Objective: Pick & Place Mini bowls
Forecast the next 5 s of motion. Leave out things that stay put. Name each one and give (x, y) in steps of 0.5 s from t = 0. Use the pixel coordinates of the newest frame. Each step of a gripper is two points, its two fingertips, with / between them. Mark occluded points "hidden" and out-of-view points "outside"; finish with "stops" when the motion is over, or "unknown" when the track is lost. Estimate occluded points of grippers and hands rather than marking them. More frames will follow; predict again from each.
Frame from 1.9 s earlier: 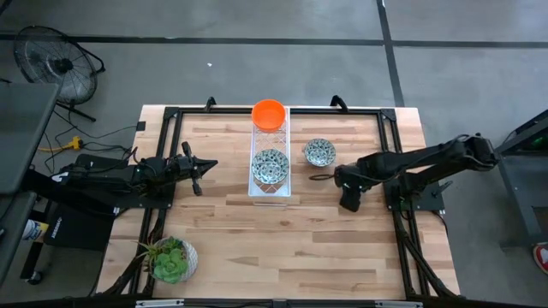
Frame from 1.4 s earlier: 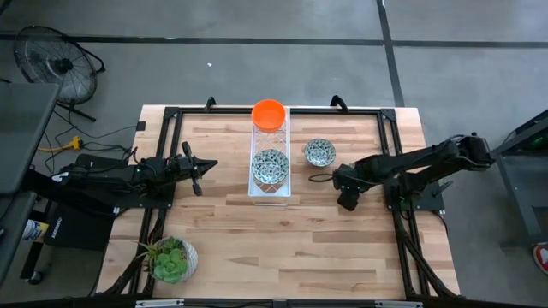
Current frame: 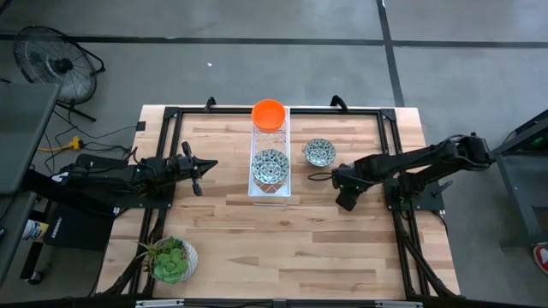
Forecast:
blue-patterned mini bowl: (352, 177) (352, 177) (352, 177) (352, 176) (351, 173) (347, 165) (338, 157) (326, 155) (312, 154) (300, 147) (286, 153)
robot's right gripper: (348, 192)/(351, 188) (350, 190)/(350, 189) (352, 186)/(352, 186) (352, 186)/(352, 186) (353, 182)/(353, 182) (352, 178)/(352, 178) (343, 174)/(343, 174) (335, 170)/(335, 170) (323, 168)/(323, 168) (313, 161)/(313, 161) (302, 166)/(302, 166)

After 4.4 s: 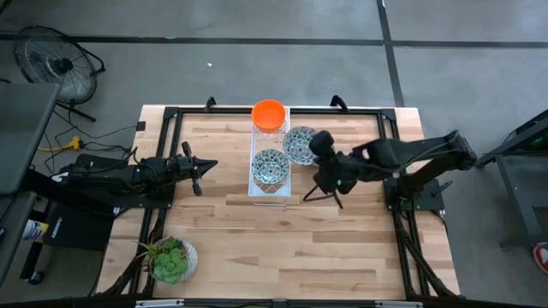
blue-patterned mini bowl: (302, 145) (289, 151) (275, 159) (270, 161) stops
robot's right gripper: (315, 160)/(315, 160) (305, 165)/(305, 165) (290, 170)/(290, 170) (287, 173)/(287, 173) (282, 173)/(282, 173) (285, 173)/(285, 173) (285, 175)/(285, 175) (285, 176)/(285, 176) (284, 175)/(284, 175) stops

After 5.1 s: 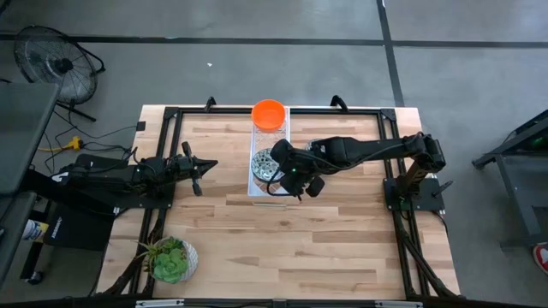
robot's right gripper: (285, 175)/(282, 171) (287, 176)/(283, 172) (291, 169)/(290, 166) (280, 177)/(280, 177) (287, 179)/(287, 179) (279, 173)/(279, 173) (278, 174)/(278, 174) (278, 172)/(278, 172) (302, 146)/(302, 146) (319, 143)/(319, 143) (327, 158)/(327, 158)

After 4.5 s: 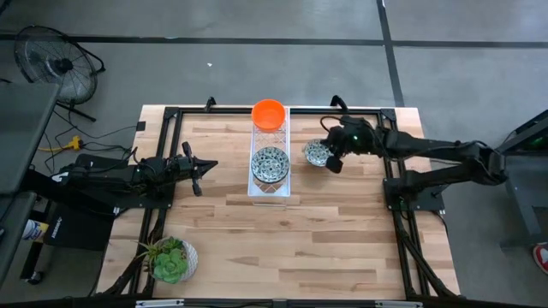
robot's right gripper: (319, 143)/(319, 143) (327, 158)/(327, 158) (327, 173)/(326, 164) (324, 171)/(322, 162) (324, 171)/(323, 163) (324, 169)/(322, 162) (324, 168)/(322, 161) (324, 169)/(323, 162) (326, 166)/(325, 161) stops

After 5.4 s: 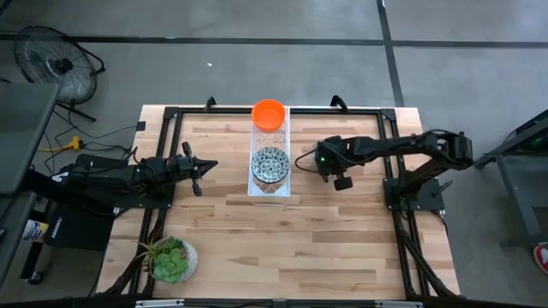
blue-patterned mini bowl: (329, 152) (330, 151) (329, 147) (325, 142) (312, 144) (298, 152) (287, 157) (280, 159) (273, 160) (269, 160) (267, 159)
robot's right gripper: (331, 167)/(331, 167) (334, 165)/(334, 165) (335, 162)/(335, 162) (332, 158)/(332, 158) (318, 162)/(318, 162) (307, 167)/(307, 167) (299, 170)/(299, 170) (288, 168)/(288, 168) (283, 167)/(283, 167) stops

